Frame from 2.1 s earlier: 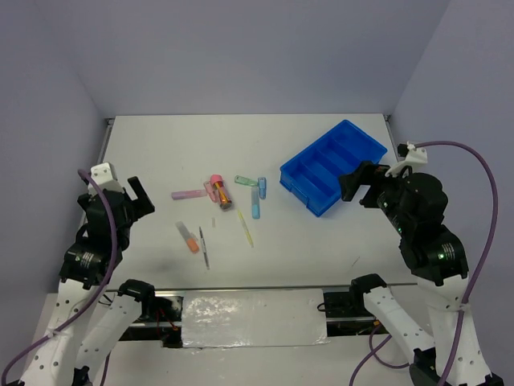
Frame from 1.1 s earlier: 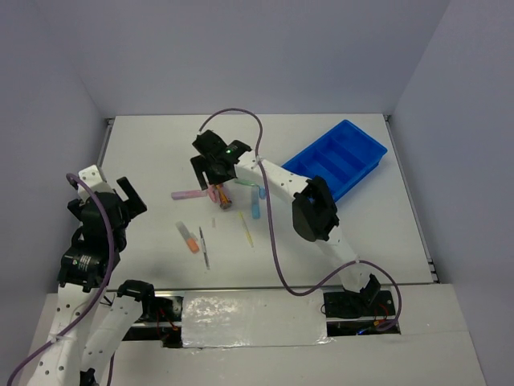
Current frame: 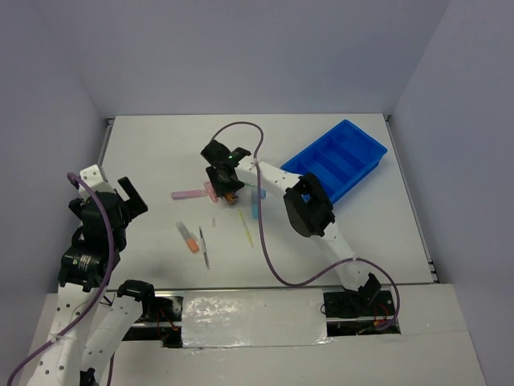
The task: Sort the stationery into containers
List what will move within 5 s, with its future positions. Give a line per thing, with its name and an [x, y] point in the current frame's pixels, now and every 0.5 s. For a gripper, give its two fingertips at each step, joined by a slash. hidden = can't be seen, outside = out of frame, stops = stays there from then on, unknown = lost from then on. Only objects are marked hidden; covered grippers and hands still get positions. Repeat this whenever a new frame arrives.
pink-capped clear tube of pens: [226, 189] [258, 178] [311, 166] [308, 178] [305, 182] hidden [303, 183] [303, 183] [303, 183] hidden [303, 183]
thin yellow pen: [245, 228] [245, 228] [245, 228] [245, 228] [245, 228] [245, 228] [245, 228] [245, 228] [250, 217] [270, 202] [284, 211]
robot's left gripper: [104, 206]/[135, 193] [106, 206]/[136, 192] [114, 203]/[144, 191] [114, 202]/[144, 191] [113, 202]/[143, 191] [109, 206]/[139, 192] [115, 205]/[144, 192] [117, 204]/[146, 192] [138, 198]/[166, 189] [200, 210]/[221, 208] [207, 217]/[221, 215]
robot's right gripper: [223, 196]/[234, 191] [246, 167]/[257, 161] [310, 179]/[320, 170] [308, 184]/[317, 175] [301, 174]/[321, 158] [246, 190]/[266, 183] [240, 227]/[251, 222] [241, 232]/[251, 227] [250, 228]/[250, 228] [278, 208]/[278, 208] [285, 217]/[285, 217]

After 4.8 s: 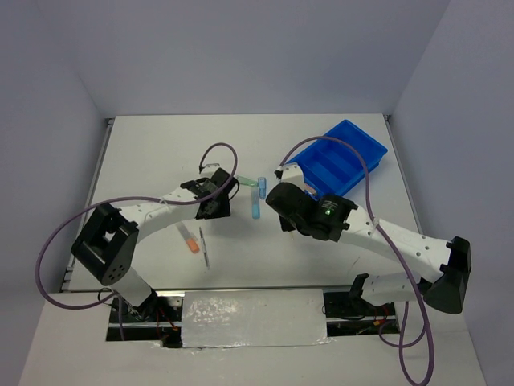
thin yellow pen: [284, 211] hidden hidden hidden [253, 225] [228, 215] [223, 213] [223, 212] [222, 209] [221, 200] [220, 202]
small clear pen cap: [214, 222] hidden hidden hidden hidden [217, 183] [216, 183] [215, 183] [216, 181] [214, 175] [216, 175]
robot's left gripper: [205, 214]/[222, 212] [206, 223]/[217, 222] [212, 221]/[217, 220] [215, 221]/[216, 221] [212, 179]/[213, 178] [217, 184]/[218, 184] [216, 184]/[217, 183] [215, 184]/[216, 183] [217, 184]/[218, 183] [220, 183]/[223, 183] [224, 188]/[226, 189]
robot's right gripper: [286, 216]/[286, 216] [284, 219]/[284, 219] [280, 221]/[280, 221] [275, 219]/[275, 219] [244, 230]/[244, 230] [224, 218]/[224, 218] [225, 220]/[225, 220] [225, 218]/[225, 218] [225, 211]/[225, 211] [222, 201]/[222, 201] [218, 203]/[222, 201]

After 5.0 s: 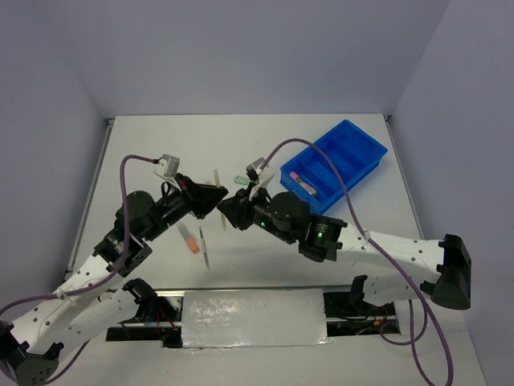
thin yellow pen: [220, 202] [221, 207] [223, 209] [225, 210] [226, 211] [226, 210] [223, 205] [215, 200] hidden hidden hidden
small clear pen cap: [216, 175] [218, 182] [218, 186] hidden hidden hidden hidden [206, 184] hidden hidden hidden
robot's left gripper: [224, 188]/[226, 189] [227, 195]/[229, 198] [214, 175]/[223, 188] [219, 174]/[225, 180] [222, 179]/[227, 184] [222, 181]/[225, 184] [220, 176]/[222, 177] [206, 169]/[208, 171] [122, 161]/[149, 148] [144, 192]/[176, 190] [145, 196]/[177, 193]
robot's right gripper: [218, 203]/[222, 201] [218, 208]/[218, 208] [221, 212]/[221, 212] [221, 214]/[221, 214] [223, 215]/[223, 215] [223, 215]/[223, 215] [219, 205]/[219, 205] [212, 197]/[212, 197] [294, 173]/[294, 173] [327, 157]/[328, 157] [321, 170]/[325, 167]

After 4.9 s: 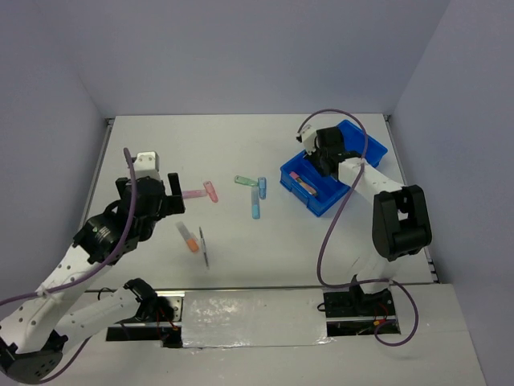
thin dark and clear pen: [204, 248] [204, 248] [204, 248] [204, 248] [204, 245] [230, 238] [257, 232] [258, 235] stops
robot's left gripper: [145, 195]/[178, 192] [141, 194]/[172, 189] [127, 203]/[156, 190] [130, 212]/[159, 200] [130, 210]/[158, 198] [156, 207]/[183, 196] [190, 225]/[212, 214] [192, 230]/[214, 219] [189, 235]/[211, 224] [189, 234]/[210, 223] [189, 237]/[207, 228]
robot's right gripper: [322, 168]/[325, 166] [310, 164]/[331, 152] [215, 201]/[241, 193] [199, 242]/[214, 236] [203, 248]/[211, 244] [240, 243]/[240, 243] [259, 235]/[259, 235] [259, 238]/[259, 238] stops

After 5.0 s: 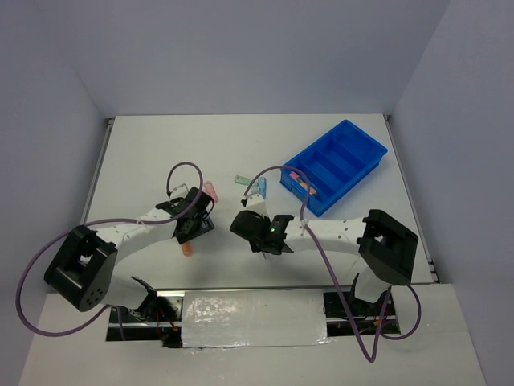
thin dark and clear pen: [258, 238] [255, 236] [253, 234] [253, 234] [254, 235] [256, 234] [256, 236] [236, 232] [224, 231] stops
robot's left gripper: [189, 237]/[208, 228] [193, 234]/[202, 230] [198, 229]/[205, 226] [203, 228]/[213, 224] [208, 228]/[218, 227] [214, 230]/[220, 229] [219, 231]/[220, 230] [218, 197]/[219, 196] [217, 194]/[218, 194] stops
robot's right gripper: [259, 240]/[259, 240] [254, 240]/[254, 240] [252, 236]/[252, 236] [251, 235]/[251, 235] [255, 235]/[255, 235] [256, 234]/[256, 234] [259, 238]/[259, 238] [234, 237]/[234, 237] [225, 232]/[225, 232] stops

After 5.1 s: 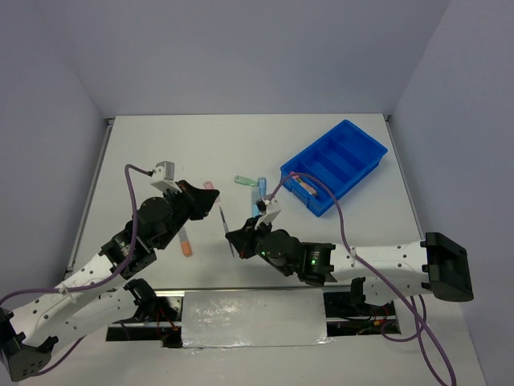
thin dark and clear pen: [226, 232] [226, 231] [226, 229] [234, 226] [256, 224] [290, 225] [339, 219] [384, 205] [388, 209] [384, 209] [370, 207]
robot's left gripper: [216, 190]/[217, 190] [216, 193]/[217, 192] [217, 192]/[217, 192] [216, 193]/[216, 193] [190, 199]/[209, 190] [218, 212]/[241, 209] [274, 224]/[291, 236] [316, 226]/[325, 241] [321, 234]/[327, 247] [324, 240]/[325, 242] [304, 234]/[305, 235]
robot's right gripper: [228, 233]/[228, 233] [228, 232]/[228, 232] [227, 230]/[227, 230] [227, 223]/[227, 223] [256, 225]/[256, 225] [297, 219]/[297, 219] [335, 220]/[335, 220] [388, 207]/[388, 207] [388, 210]/[388, 210] [385, 209]/[385, 209] [365, 205]/[365, 205]

